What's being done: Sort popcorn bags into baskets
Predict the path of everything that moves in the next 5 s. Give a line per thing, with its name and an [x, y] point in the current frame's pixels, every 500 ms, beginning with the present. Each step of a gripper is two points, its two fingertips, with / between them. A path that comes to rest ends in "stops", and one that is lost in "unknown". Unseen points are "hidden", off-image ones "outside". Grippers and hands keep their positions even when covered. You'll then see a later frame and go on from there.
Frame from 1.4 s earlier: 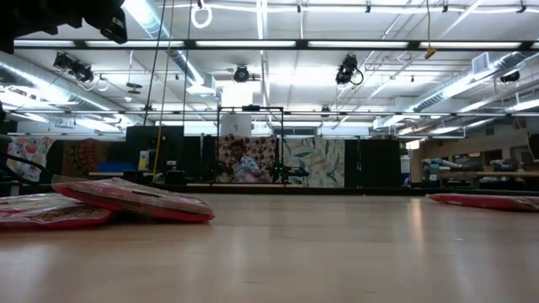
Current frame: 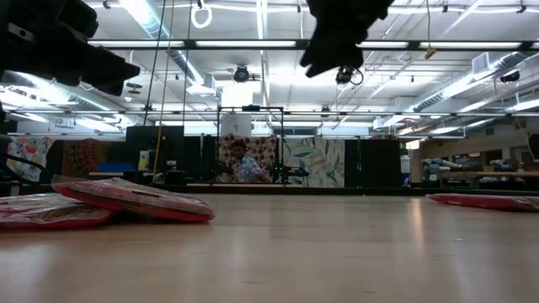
red popcorn bag: [135, 199] [135, 199] [135, 199] [135, 199] [135, 199] [135, 199] [146, 201] [177, 201] [203, 180] [255, 123] [330, 50]
robot's left gripper: [138, 71]/[126, 65] [139, 77]/[129, 65] [146, 111]/[142, 98] [156, 138]/[157, 126] [147, 154]/[146, 141] [135, 164]/[112, 171] [135, 187]/[102, 203] [132, 197]/[121, 202] [147, 171]/[147, 171] [202, 101]/[202, 101] [273, 25]/[273, 25]
robot's right gripper: [302, 64]/[307, 75] [271, 57]/[280, 62] [260, 111]/[266, 111] [247, 145]/[251, 139] [246, 140]/[250, 133] [234, 121]/[241, 117] [233, 119]/[240, 116] [233, 118]/[240, 115] [232, 117]/[240, 115] [268, 84]/[275, 80] [346, 25]/[351, 26]

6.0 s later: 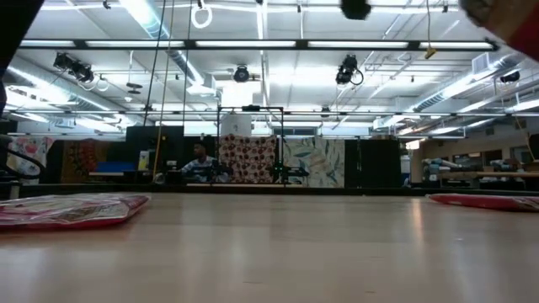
robot's left gripper: outside outside outside outside outside [325, 66]/[313, 61] [96, 91]/[81, 82] [15, 95]/outside outside [34, 130]/[28, 132] [80, 133]/[78, 133]
robot's right gripper: outside outside outside outside outside outside outside outside outside [310, 10]/[315, 14] [294, 48]/[299, 50]

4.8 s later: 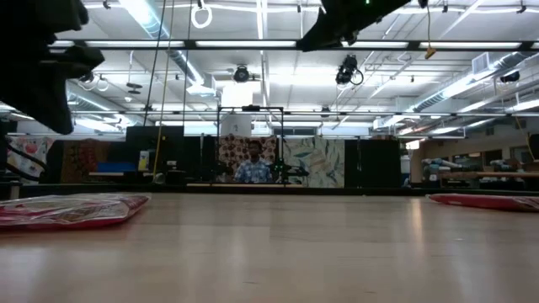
red popcorn bag: [64, 211] [64, 211] [64, 211] [64, 211] [64, 211] [69, 210] [119, 196] [198, 172] [216, 200] [218, 204] [224, 184]
robot's left gripper: [69, 133]/[66, 133] [86, 129]/[78, 132] [100, 138]/[94, 138] [103, 172]/[95, 170] [55, 175]/[28, 181] [62, 205]/[38, 215] [72, 210]/[70, 211] [154, 145]/[154, 145] [189, 124]/[188, 124] [176, 187]/[145, 201] [174, 217]/[158, 226]
robot's right gripper: [296, 44]/[301, 46] [289, 37]/[293, 41] [289, 35]/[291, 42] [291, 25]/[291, 33] [292, 26]/[293, 36] [293, 24]/[293, 34] [294, 24]/[294, 35] [267, 70]/[265, 77] [252, 85]/[254, 95] [257, 139]/[266, 143] [256, 136]/[265, 142]

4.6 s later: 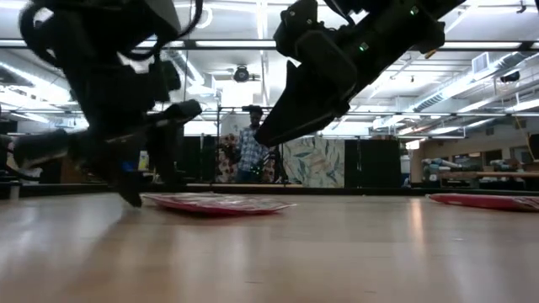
red popcorn bag: [218, 204] [225, 179] [233, 154] [240, 129] [301, 66] [417, 12] hidden hidden hidden hidden hidden
robot's left gripper: [178, 193]/[147, 210] [169, 222]/[162, 226] [181, 181]/[181, 181] [209, 128]/[209, 128] [236, 75]/[230, 73] [229, 69]/[222, 67] [228, 72]/[221, 69] [233, 73]/[228, 71] [230, 77]/[224, 75] [224, 46]/[219, 40] [211, 60]/[208, 54]
robot's right gripper: [257, 138]/[266, 143] [256, 136]/[265, 142] [255, 117]/[257, 115] [256, 126]/[260, 114] [300, 72]/[299, 73] outside outside outside outside outside [441, 78]/[446, 93]

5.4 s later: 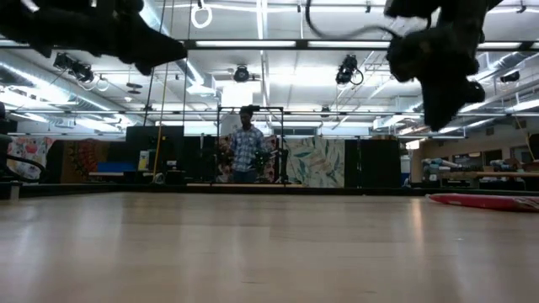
red popcorn bag: [490, 202] [490, 202] [490, 202] [490, 202] [490, 202] [490, 202] [434, 200] [364, 199] [342, 199] stops
robot's left gripper: [187, 53]/[185, 48] [178, 58]/[177, 58] [178, 59]/[177, 58] [178, 59]/[177, 59] [178, 59]/[177, 59] [178, 59]/[177, 59] [178, 60]/[177, 59] [178, 68]/[177, 68] stops
robot's right gripper: [423, 123]/[429, 130] [468, 169]/[477, 166] [481, 165]/[491, 160] [479, 166]/[490, 161] [474, 161]/[487, 157] [473, 165]/[484, 159] [441, 204]/[451, 198] [298, 161]/[303, 162] [279, 179]/[283, 172] [284, 193]/[296, 179] [304, 207]/[311, 199]

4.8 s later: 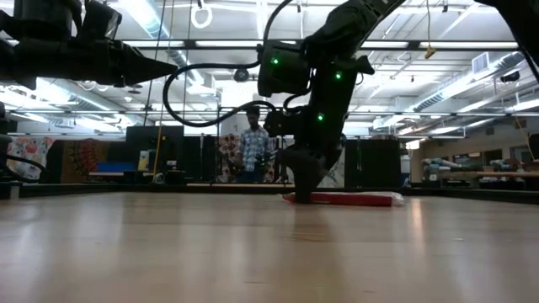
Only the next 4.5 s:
red popcorn bag: [342, 199] [343, 196] [352, 156] [406, 97] [472, 35] hidden hidden hidden hidden hidden
robot's right gripper: [302, 204]/[312, 191] [307, 206]/[308, 204] [310, 154]/[311, 153] [329, 73]/[329, 74] [439, 8]/[436, 11] outside outside outside outside outside/[492, 2]

